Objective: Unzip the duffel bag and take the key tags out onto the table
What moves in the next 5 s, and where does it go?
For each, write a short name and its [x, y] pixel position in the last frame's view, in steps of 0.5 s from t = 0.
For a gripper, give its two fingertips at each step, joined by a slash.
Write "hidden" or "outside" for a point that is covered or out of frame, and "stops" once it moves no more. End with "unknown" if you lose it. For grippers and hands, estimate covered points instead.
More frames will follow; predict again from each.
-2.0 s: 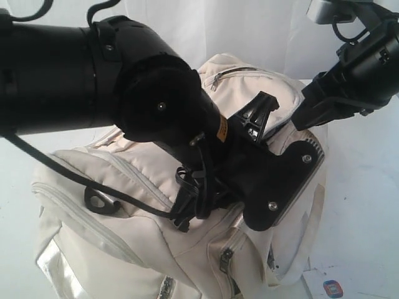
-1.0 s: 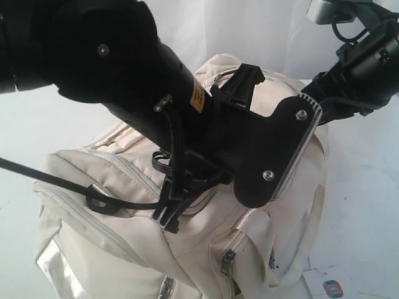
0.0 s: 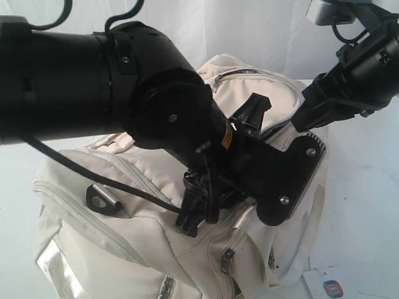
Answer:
white paper tag with colorful logo: [330, 288] [330, 288] [330, 288] [331, 289] [331, 289] [331, 289] [332, 290] [332, 290] [332, 290] [332, 290] [302, 296]
robot's left gripper: [253, 166]/[241, 199] [256, 152]/[246, 190] [245, 154]/[238, 197] [248, 171]/[239, 213] [232, 185]/[231, 188] [232, 149]/[232, 152] [197, 158]/[198, 161] [158, 157]/[159, 161] [84, 209]/[86, 261] [53, 219]/[52, 225] [25, 166]/[25, 169]
robot's right gripper: [293, 126]/[309, 122] [293, 128]/[309, 123] [293, 128]/[309, 123] [293, 128]/[309, 123] [293, 128]/[309, 123] [298, 128]/[314, 123] [263, 123]/[281, 117] [273, 112]/[293, 103] [273, 114]/[294, 106] stops

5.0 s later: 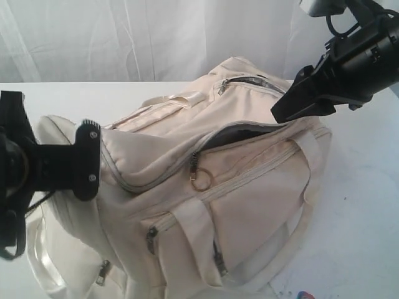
beige duffel bag: [177, 188] [167, 182] [163, 179] stops
white paper tag with colorful logo: [302, 296] [256, 295] [238, 295] stops
robot's left gripper: [25, 166]/[25, 169] outside/[3, 125] [19, 112]/[64, 131] [125, 151]/[156, 153] [135, 169]/[166, 170] [141, 174]/[172, 174] [147, 173]/[178, 173] [149, 173]/[180, 171] [155, 170]/[182, 166] [162, 170]/[167, 170] [159, 162]/[164, 162]
robot's right gripper: [273, 116]/[294, 109] [271, 116]/[293, 109] [228, 117]/[237, 91] [203, 131]/[211, 92] [204, 148]/[209, 109] [204, 154]/[208, 114] [203, 163]/[206, 132] [204, 146]/[204, 144] [203, 134]/[203, 132] stops

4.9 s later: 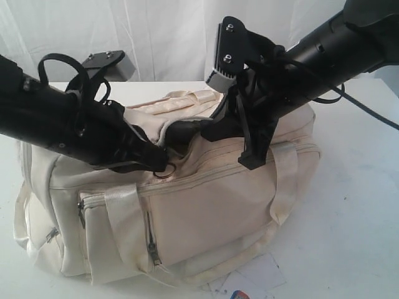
robot's left gripper: [166, 164]/[170, 165] [123, 161]/[128, 163] [65, 174]/[70, 176] [29, 139]/[35, 142] [34, 125]/[40, 128] [33, 131]/[39, 134] [52, 153]/[55, 155] [47, 151]/[50, 154] [36, 144]/[39, 147] [40, 128]/[42, 130] [37, 114]/[40, 116]
robot's right gripper: [203, 134]/[203, 132] [203, 135]/[204, 133] [206, 135]/[206, 133] [205, 134]/[206, 132] [205, 134]/[205, 132] [205, 142]/[210, 121] [163, 152]/[169, 105] [100, 174]/[105, 135] [97, 163]/[98, 161] [97, 167]/[97, 165] [98, 168]/[98, 165]

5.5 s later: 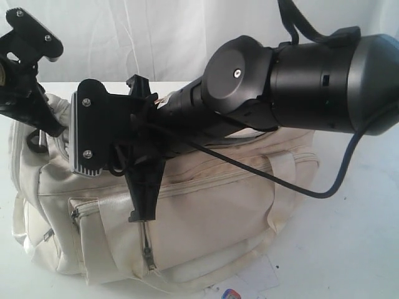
beige duffel bag: [161, 179] [161, 179] [161, 179] [161, 179] [161, 179] [161, 179] [161, 179] [161, 179] [161, 179] [161, 176] [161, 163]
robot's left gripper: [39, 100]/[42, 101] [47, 82]/[50, 83] outside/[44, 91] outside/[36, 88] [12, 99]/[53, 131] [96, 105]/[113, 143] [116, 124]/[128, 187] [112, 121]/[126, 178] [116, 154]/[119, 163] [123, 96]/[125, 101] [89, 32]/[93, 35]
robot's right gripper: [99, 169]/[99, 167] [102, 171]/[102, 169] [103, 179]/[103, 177] [103, 176]/[103, 174] [86, 174]/[107, 115] [243, 180]/[284, 126] [273, 174]/[320, 119] [272, 167]/[318, 112] [273, 164]/[319, 109] [252, 152]/[300, 100] [251, 151]/[298, 99]

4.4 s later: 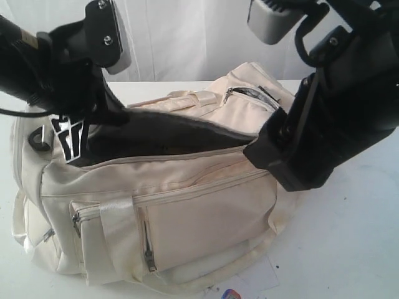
beige duffel bag: [161, 179] [161, 161] [161, 171] [161, 174] stops
ring of colorful key tags: hidden [176, 146] [176, 146] [176, 146] [176, 146] [176, 146] [176, 146] [173, 144] [169, 141] [166, 139] [160, 140]
robot's left gripper: [124, 122]/[126, 127] [94, 41]/[97, 44] [70, 36]/[104, 66] [27, 7]/[29, 8] outside outside outside stops
robot's right gripper: [256, 156]/[303, 104] [250, 149]/[298, 97] [251, 151]/[299, 99] [229, 121]/[283, 79] [170, 82]/[204, 63] [140, 136]/[170, 116] [147, 168]/[173, 144] [161, 155]/[162, 155] [157, 122]/[158, 121] [160, 107]/[161, 107] [151, 113]/[152, 113]

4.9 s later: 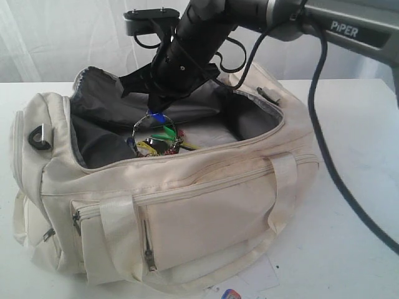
ring of colorful key tags: [159, 140] [161, 142] [164, 144] [171, 125] [179, 104] [194, 92] [252, 134] [311, 176] [344, 219] [327, 251] [319, 255]
robot's right gripper: [151, 110]/[152, 110] [149, 123]/[157, 120] [159, 133]/[183, 120] [169, 140]/[175, 137] [168, 67]/[175, 64] [194, 49]/[202, 46] outside outside [350, 183]/[359, 182] [334, 230]/[341, 230] [310, 232]/[349, 233]

